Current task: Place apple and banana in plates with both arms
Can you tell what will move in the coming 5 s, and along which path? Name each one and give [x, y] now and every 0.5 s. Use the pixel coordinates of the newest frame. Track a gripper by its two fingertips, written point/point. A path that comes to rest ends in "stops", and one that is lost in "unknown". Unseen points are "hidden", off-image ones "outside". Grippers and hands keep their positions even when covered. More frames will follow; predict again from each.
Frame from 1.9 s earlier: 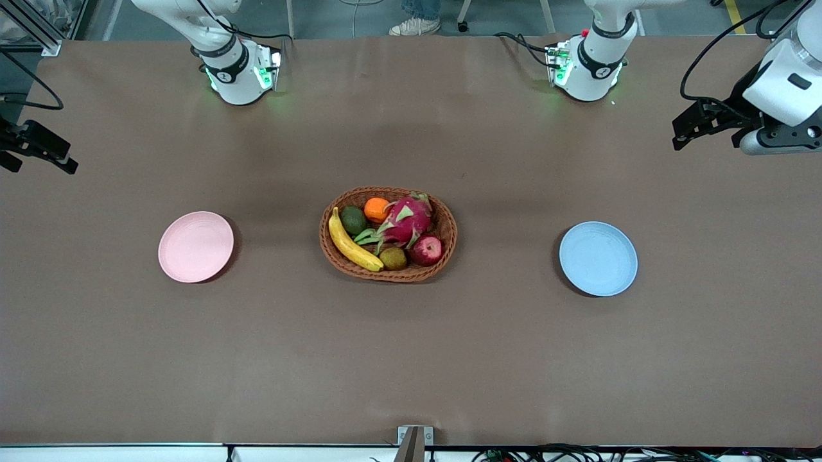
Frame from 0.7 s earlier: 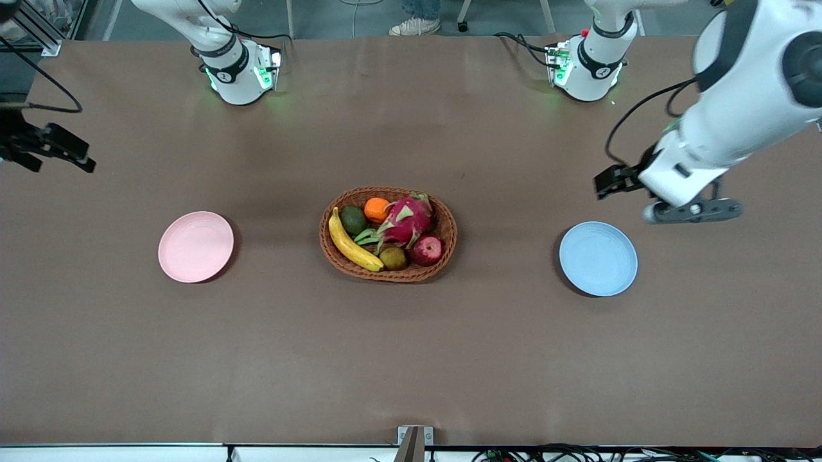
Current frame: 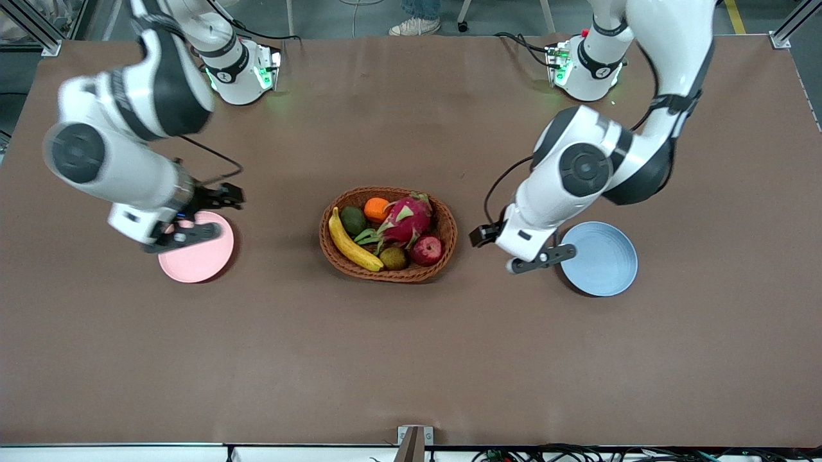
red apple: [428, 250] [428, 250] [428, 250] [428, 250] [428, 250] [429, 253] [478, 264] [548, 257] [590, 253] [611, 251] [609, 253]
robot's left gripper: [481, 243]/[518, 233] [437, 252]/[469, 235] [416, 257]/[444, 239] [413, 257]/[441, 239] [412, 254]/[435, 240] [411, 258]/[433, 244] [459, 264]/[484, 249] [546, 262]/[572, 248] [577, 254]/[603, 240] [607, 255]/[630, 240] [598, 256]/[621, 241]
robot's right gripper: [195, 217]/[237, 205] [294, 222]/[325, 206] [311, 219]/[336, 206] [319, 217]/[340, 205] [323, 216]/[344, 205] stops

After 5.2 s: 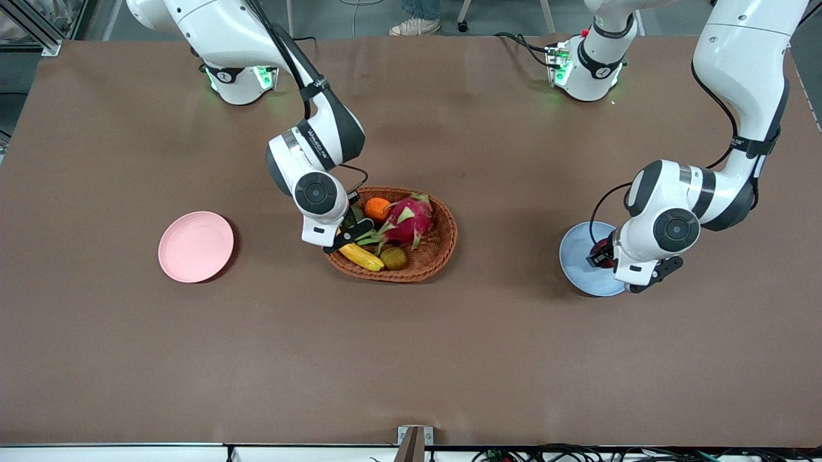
yellow banana: [351, 245] [351, 245] [351, 245] [352, 245] [354, 244] [345, 246] [277, 258] [187, 267] [188, 255] [195, 247] [207, 248]
robot's left gripper: [595, 257]/[618, 242] [593, 257]/[618, 241] [588, 258]/[618, 239] [595, 258]/[629, 238] [630, 263]/[672, 247] [678, 239]/[729, 231] [686, 189]/[741, 186] [675, 161]/[730, 160] [672, 160]/[726, 160] stops
robot's right gripper: [329, 215]/[342, 207] [328, 214]/[342, 206] [329, 214]/[342, 206] [334, 210]/[339, 207] [334, 212]/[336, 211] [326, 205]/[328, 204] [254, 218]/[257, 217] [176, 225]/[179, 225] [174, 212]/[176, 213] [175, 211]/[183, 212] [130, 210]/[165, 213]

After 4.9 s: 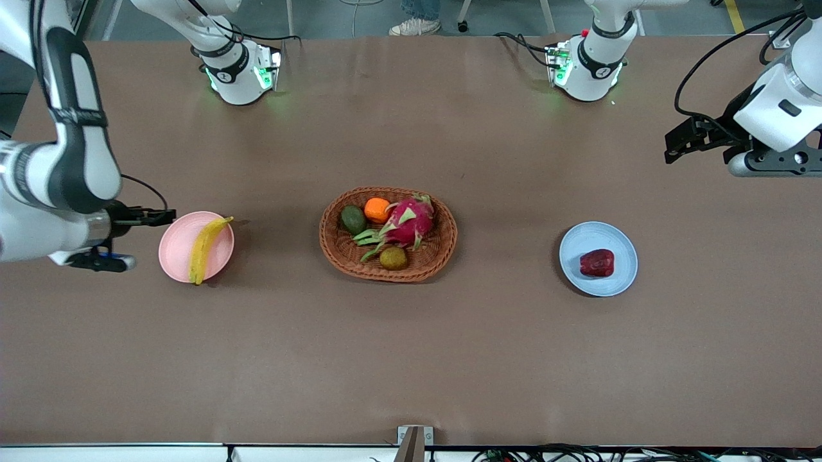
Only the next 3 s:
robot's right gripper: [140, 210]/[172, 213] [60, 213]/[108, 216] [16, 219]/[69, 222] [5, 204]/[59, 208] [14, 184]/[66, 186] [19, 173]/[71, 175] [17, 173]/[70, 175]

